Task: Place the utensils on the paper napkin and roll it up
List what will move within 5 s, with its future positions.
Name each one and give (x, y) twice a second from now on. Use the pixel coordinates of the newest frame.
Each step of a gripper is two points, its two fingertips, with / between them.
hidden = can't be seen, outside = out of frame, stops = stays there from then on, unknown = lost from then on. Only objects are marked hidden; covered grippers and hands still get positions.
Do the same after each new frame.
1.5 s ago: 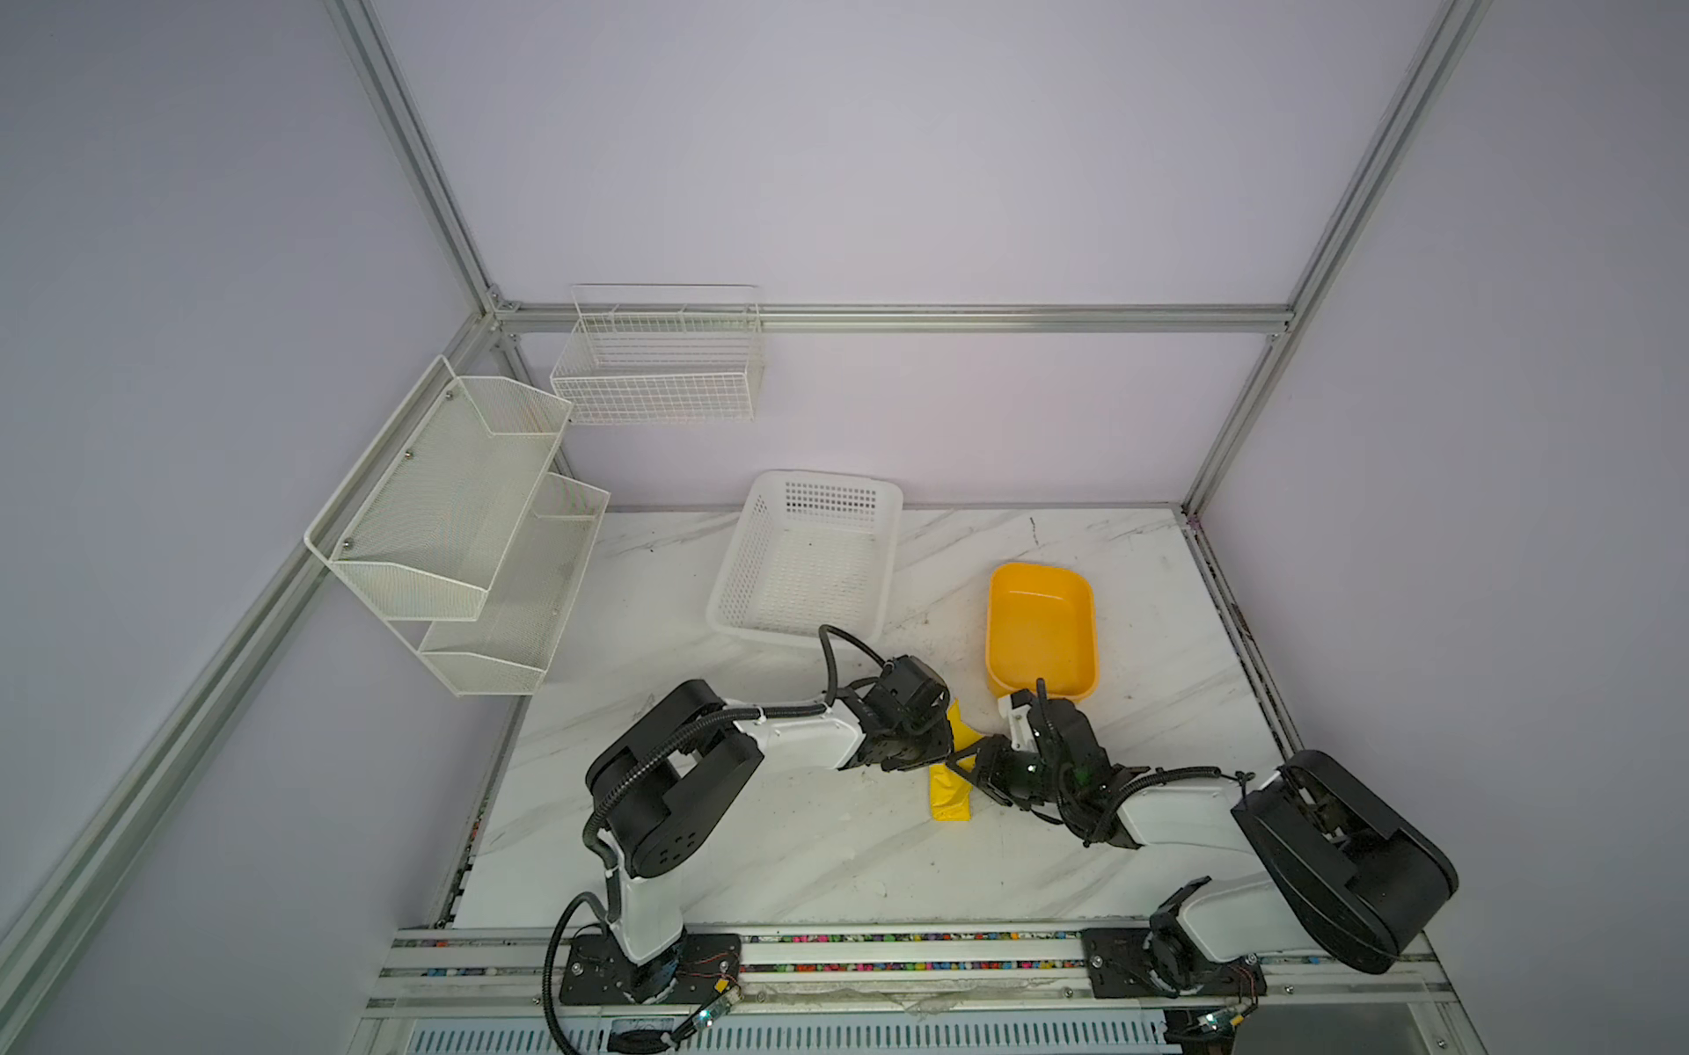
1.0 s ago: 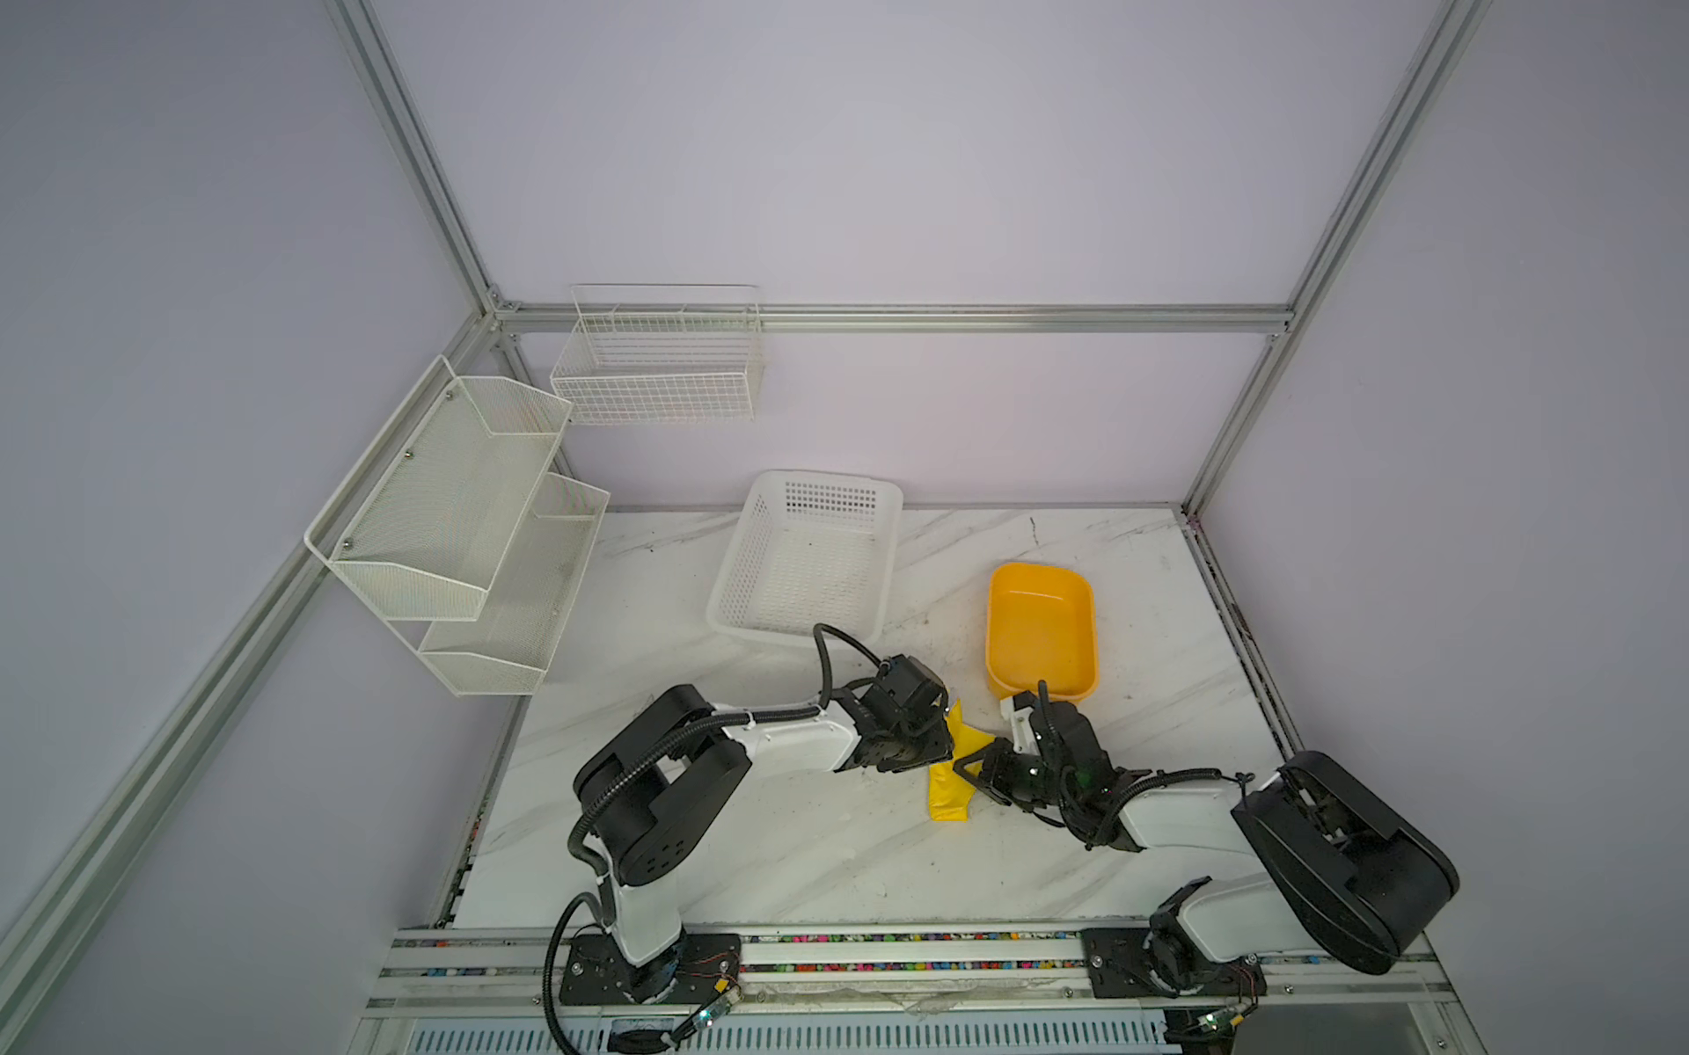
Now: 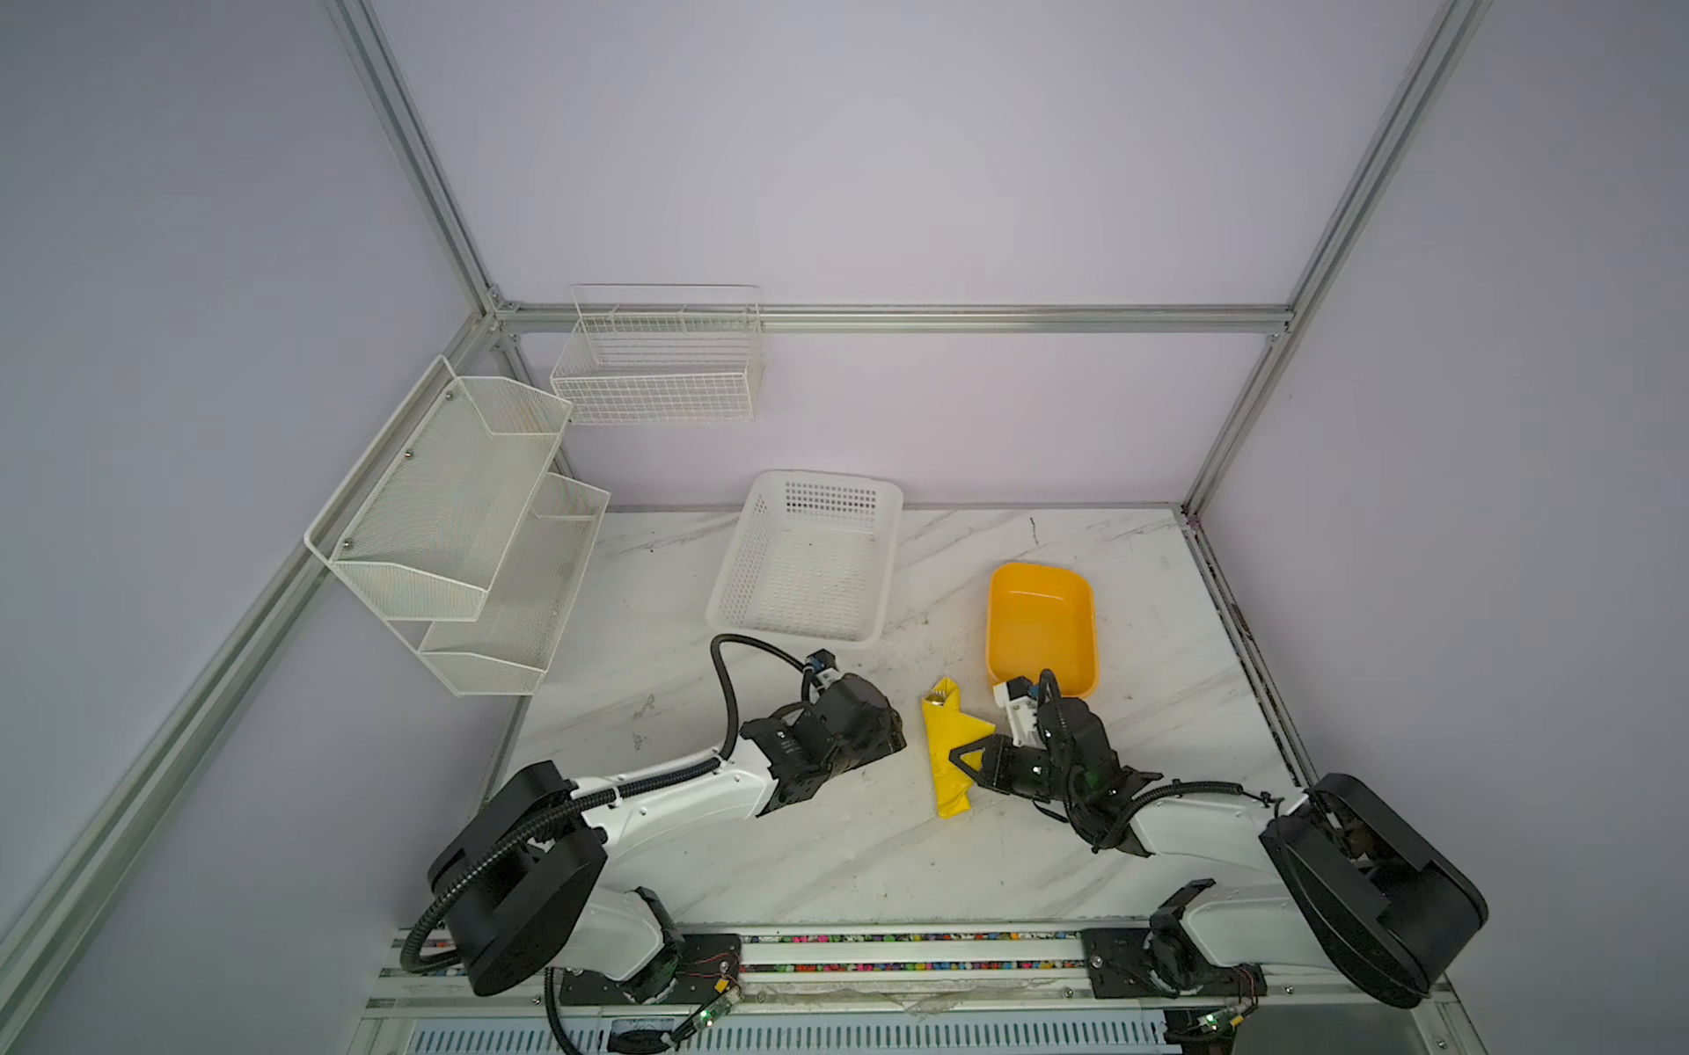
yellow napkin roll with utensils: (950, 746) (938, 711) (926, 675) (922, 666) (920, 663) (917, 660) (916, 655) (915, 651) stops
robot's left gripper: (855, 737)/(899, 719) (855, 721)/(903, 699) (868, 678)/(901, 665) (895, 674)/(918, 667) (911, 671)/(923, 665) (914, 660)/(921, 656) (914, 654)/(918, 651) (914, 650)/(916, 649) stops
robot's right gripper: (951, 755)/(954, 756) (946, 740)/(948, 741) (925, 690)/(926, 690) (919, 680)/(920, 679) (919, 678)/(920, 678) (918, 678)/(919, 677) (918, 676)/(918, 675) (918, 675)/(918, 675) (919, 672)/(920, 671) (923, 665)/(924, 664) (928, 660)/(929, 660)

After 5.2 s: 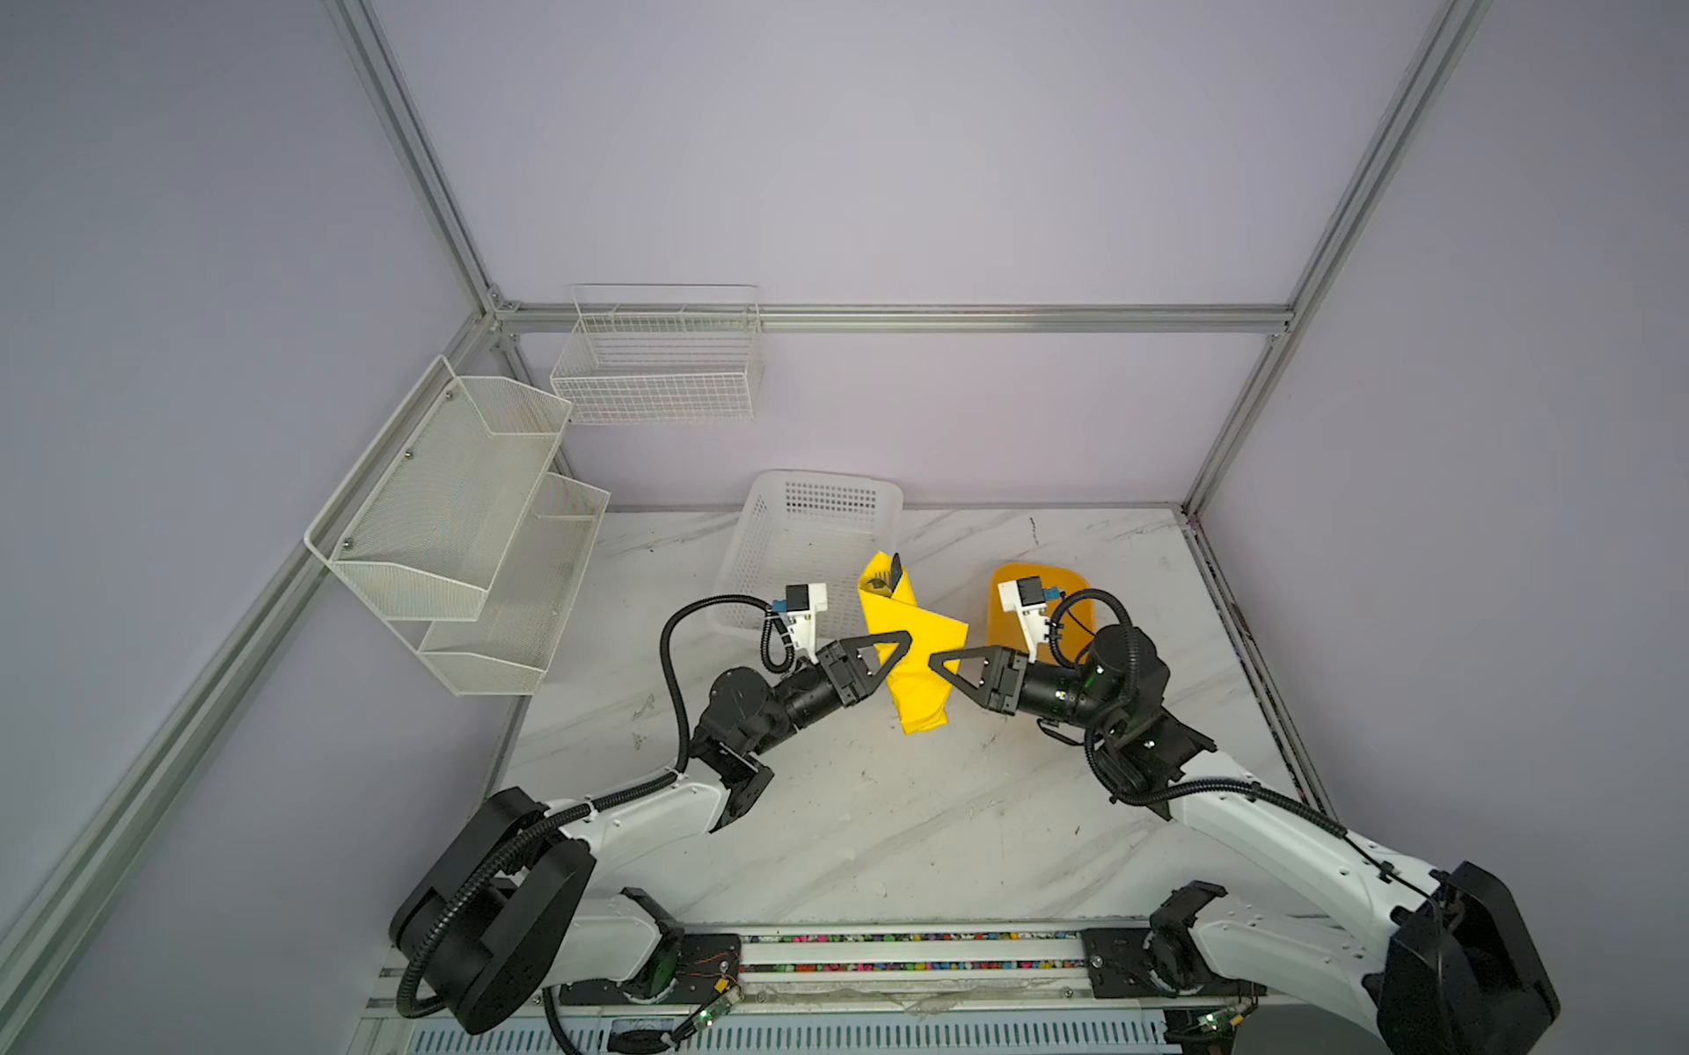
robot's right gripper: (932, 659)/(934, 659) (955, 642)/(961, 643) (944, 631)/(949, 630) (919, 643)/(930, 642) (910, 653)/(920, 650) (899, 665)/(909, 662) (892, 673)/(898, 670) stops

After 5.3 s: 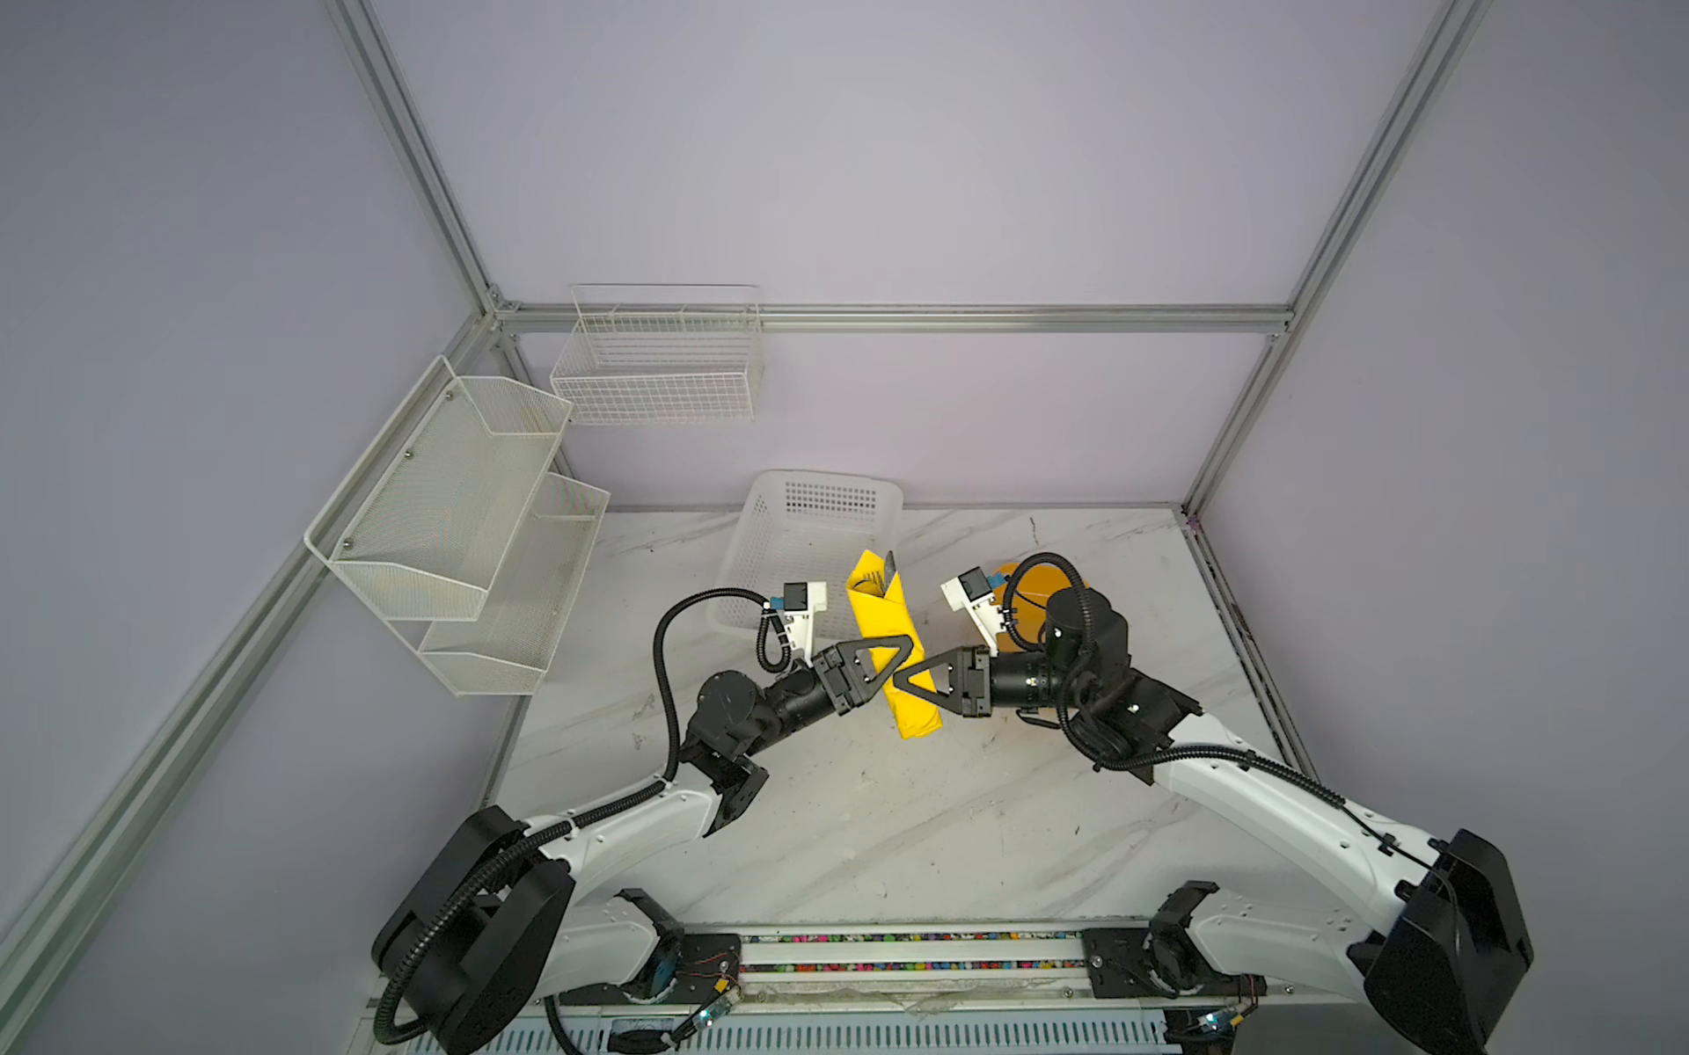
robot's right gripper: (895, 681)/(896, 680) (896, 683)/(899, 681) (897, 687)/(899, 685) (898, 692)/(899, 690) (896, 691)/(897, 690) (896, 693)/(898, 692) (917, 678)/(920, 675) (928, 701)/(933, 699) (937, 712)/(941, 710) (947, 703)/(952, 700) (935, 694)/(939, 693)

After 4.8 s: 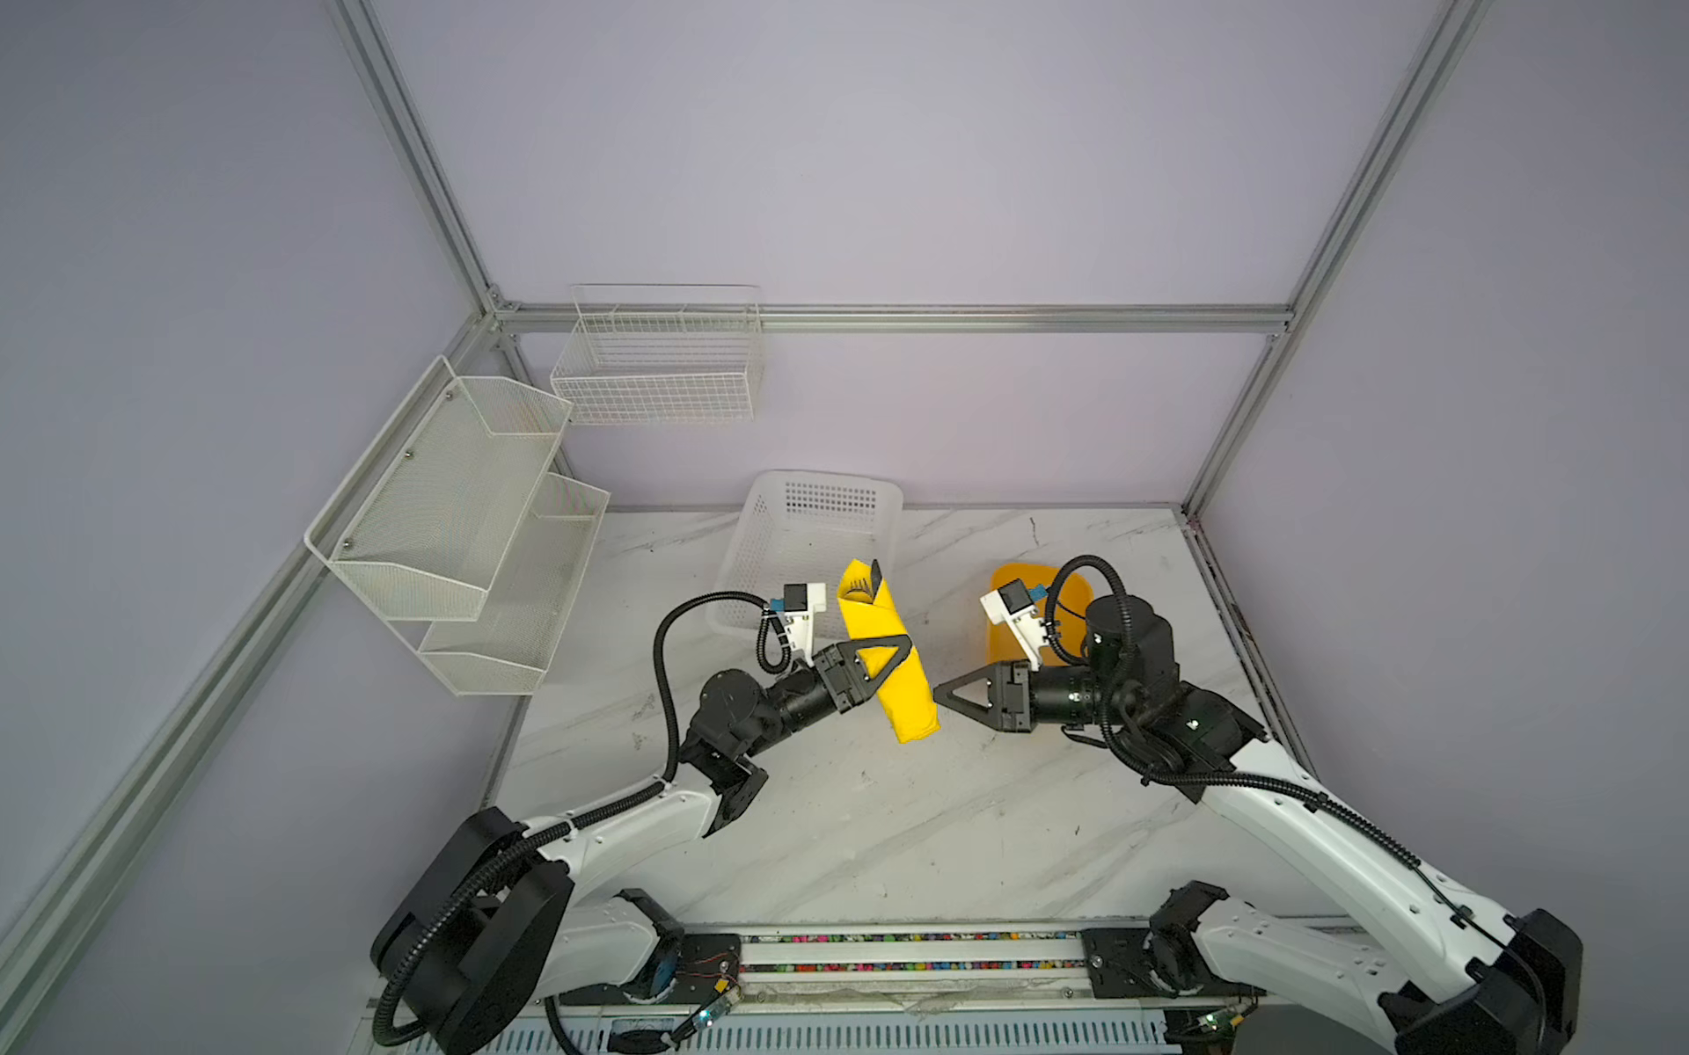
robot's right gripper: (935, 694)/(940, 693) (933, 700)/(936, 700) (942, 699)/(945, 699) (930, 698)/(939, 695) (936, 728)/(946, 726) (936, 713)/(946, 709) (903, 691)/(913, 689) (893, 693)/(897, 691) stops

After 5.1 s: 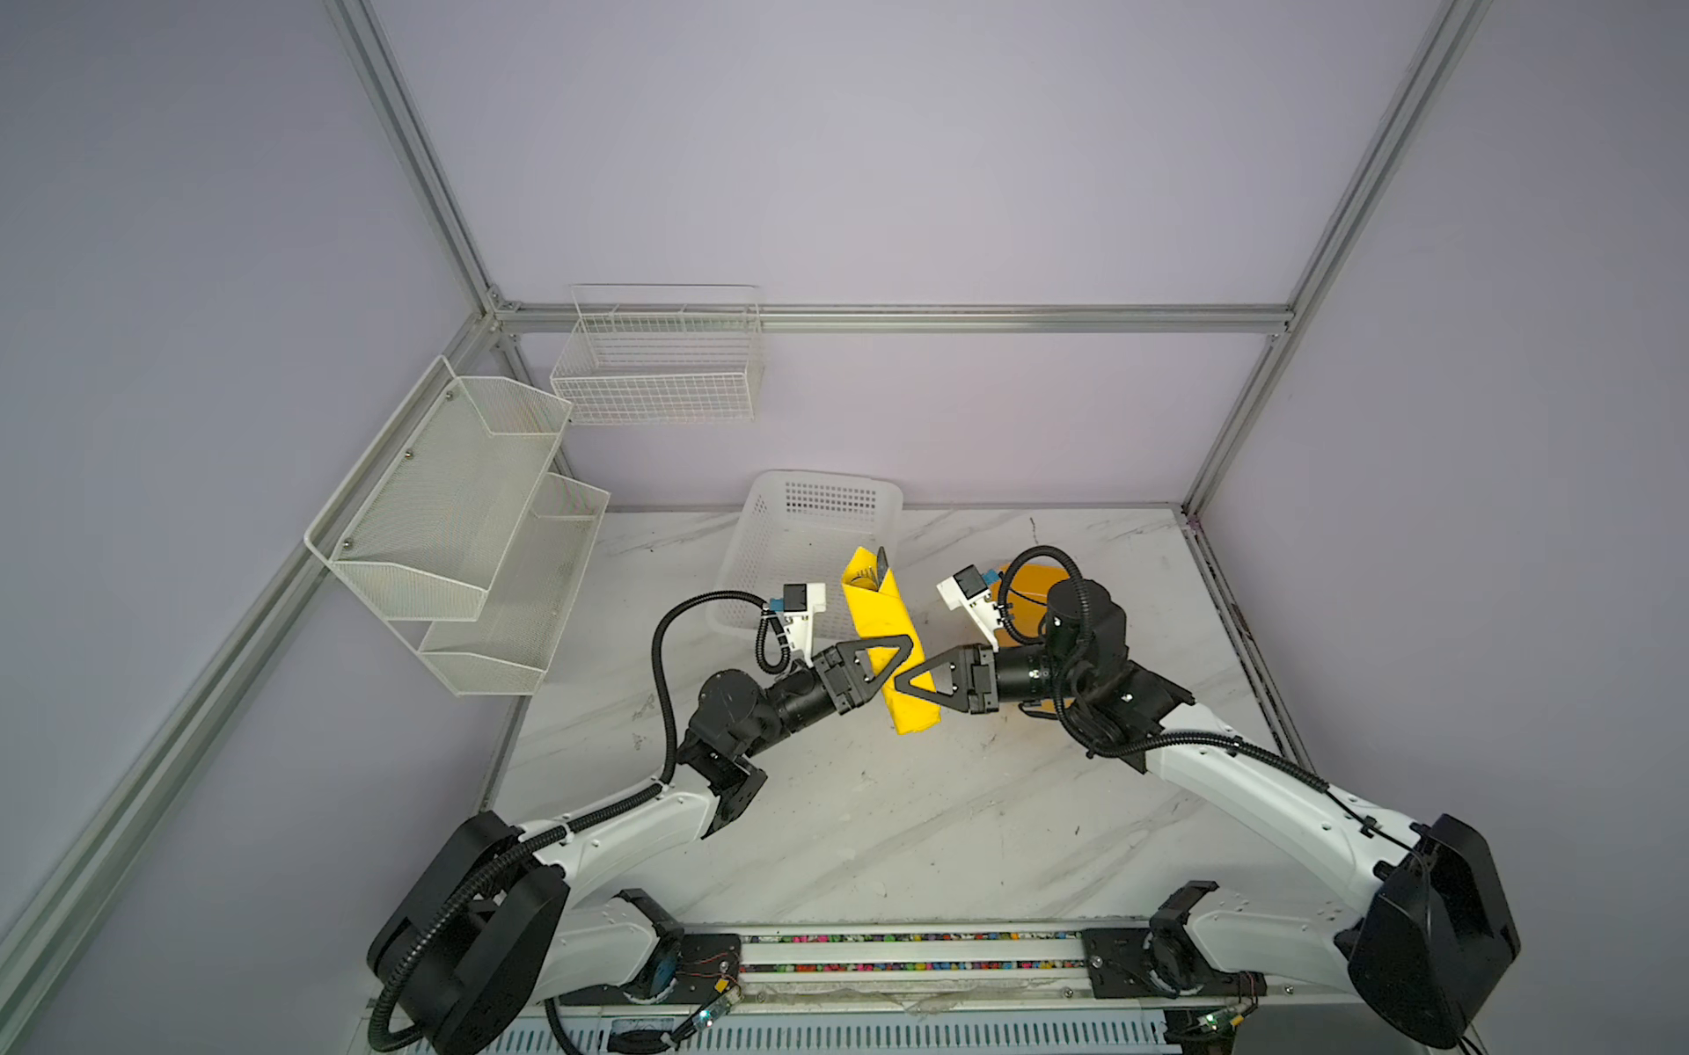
yellow napkin roll with utensils: (889, 641) (889, 636) (889, 636) (892, 639) (892, 641) (878, 637) (860, 632) (843, 627) (814, 614) stops
robot's left gripper: (907, 644)/(910, 643) (907, 645)/(910, 644) (908, 644)/(910, 644) (910, 644)/(910, 644) (908, 644)/(909, 643) (893, 640)/(893, 639) (876, 638)/(877, 637) (856, 629)/(857, 629) (825, 613)/(826, 613) (819, 613)/(819, 612) (823, 629)/(824, 627)
robot's right gripper: (897, 684)/(898, 683) (897, 681)/(898, 680) (897, 683)/(897, 682) (897, 685)/(898, 685) (904, 676)/(906, 674) (944, 632)/(953, 632) (948, 630)/(966, 637) (933, 626)/(954, 636) (904, 619)/(927, 633) (861, 596)/(886, 608) (872, 642)/(902, 647)

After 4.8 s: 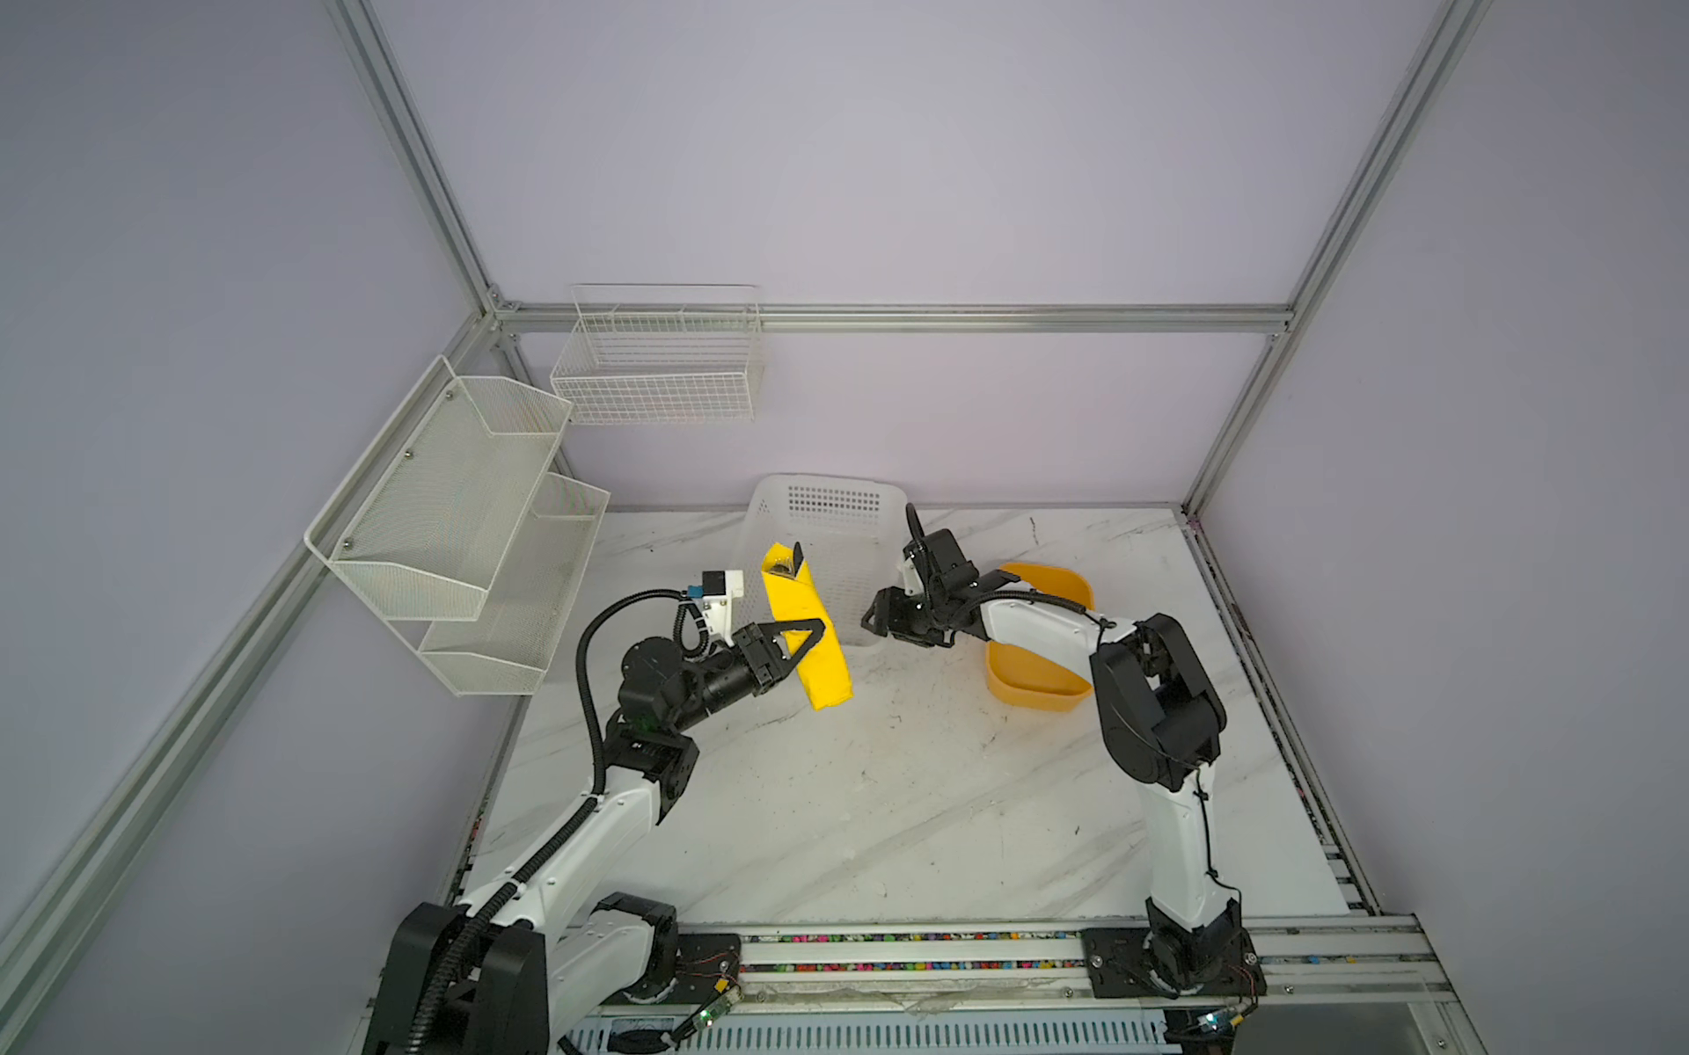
yellow napkin roll with utensils: (805, 625) (816, 623) (848, 635) (872, 636) (876, 629) (876, 632) (879, 640) stops
white plastic basket: (813, 562) (835, 599) (844, 615) stops
robot's left gripper: (820, 627)/(821, 626) (829, 630)/(831, 628) (863, 637)/(865, 636) (883, 636)/(885, 636) (889, 632)/(891, 631) (886, 631)/(888, 631) (890, 644)/(892, 643) (894, 645)/(896, 645) (896, 650)/(899, 649) (894, 650)/(904, 645) (881, 639)/(907, 634)
robot's right gripper: (862, 623)/(891, 630) (885, 680)/(915, 680) (911, 662)/(944, 658) (941, 625)/(977, 627) (931, 621)/(967, 626) (915, 615)/(952, 621) stops

